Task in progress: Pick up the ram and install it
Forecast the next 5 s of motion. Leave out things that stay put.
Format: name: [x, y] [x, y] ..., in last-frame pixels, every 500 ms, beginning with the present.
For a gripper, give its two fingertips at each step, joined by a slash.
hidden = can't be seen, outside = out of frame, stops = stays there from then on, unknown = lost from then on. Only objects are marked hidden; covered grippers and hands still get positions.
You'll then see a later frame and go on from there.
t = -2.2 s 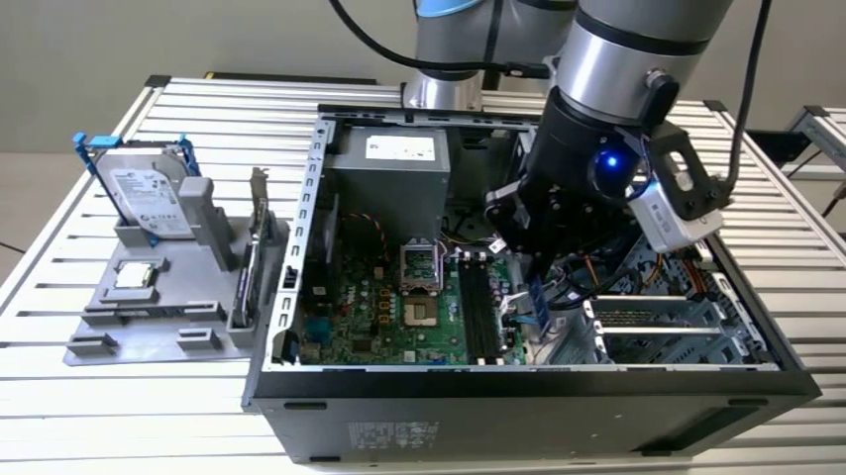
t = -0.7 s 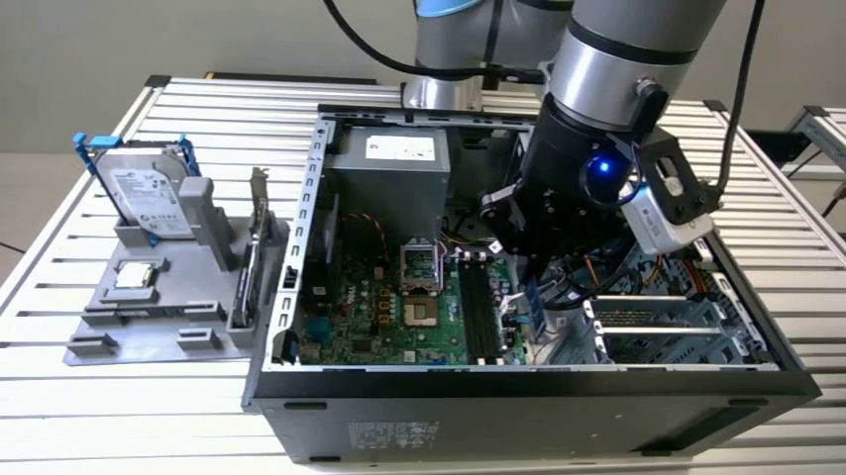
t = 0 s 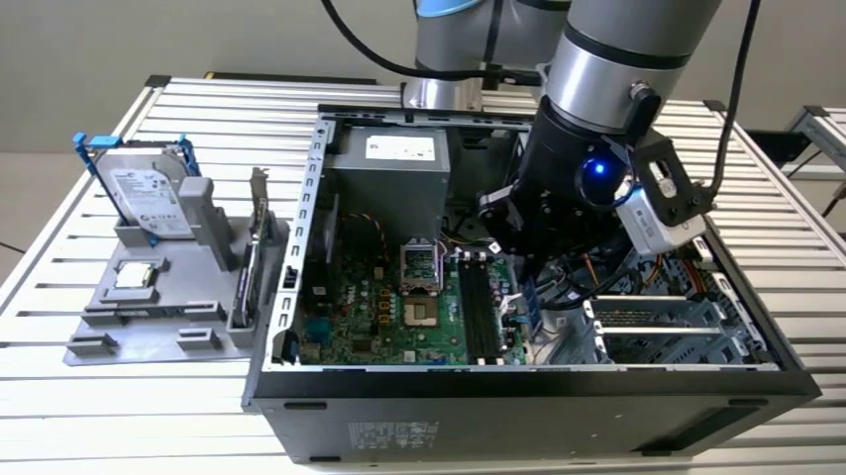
blue RAM stick: [527, 288] [526, 288] [524, 288] [522, 289] [520, 290] [518, 290] [515, 290] stops

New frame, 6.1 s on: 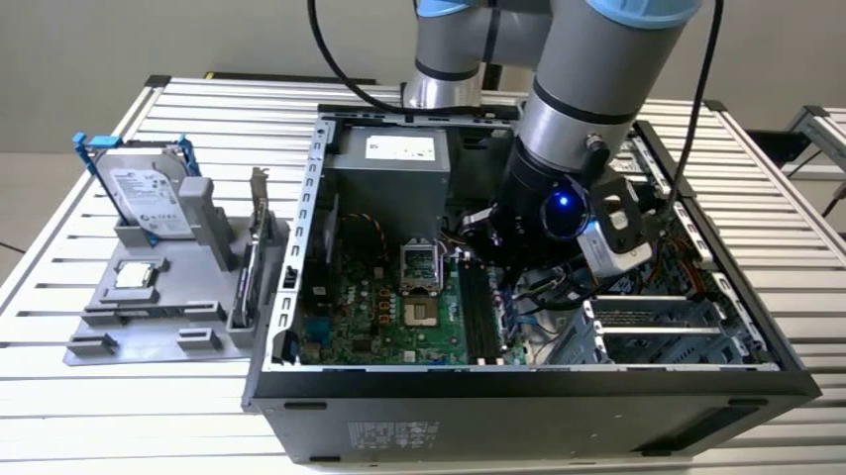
gripper: [506, 285]/[506, 285] [504, 287]/[504, 287] [503, 290]/[503, 290] [502, 291]/[502, 291] [501, 293]/[501, 293] [500, 296]/[500, 296] stops

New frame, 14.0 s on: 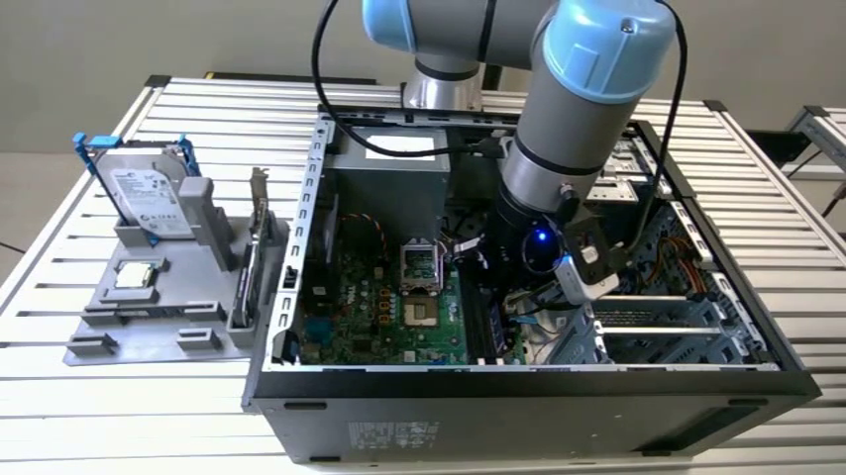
gripper: [493, 303]/[493, 303] [493, 303]/[493, 303] [493, 303]/[493, 303] [531, 299]/[460, 295] [531, 299]/[460, 295] [531, 299]/[460, 295] [532, 297]/[460, 293] [534, 294]/[461, 290] [536, 289]/[462, 285] [537, 286]/[463, 282] [539, 283]/[464, 279]

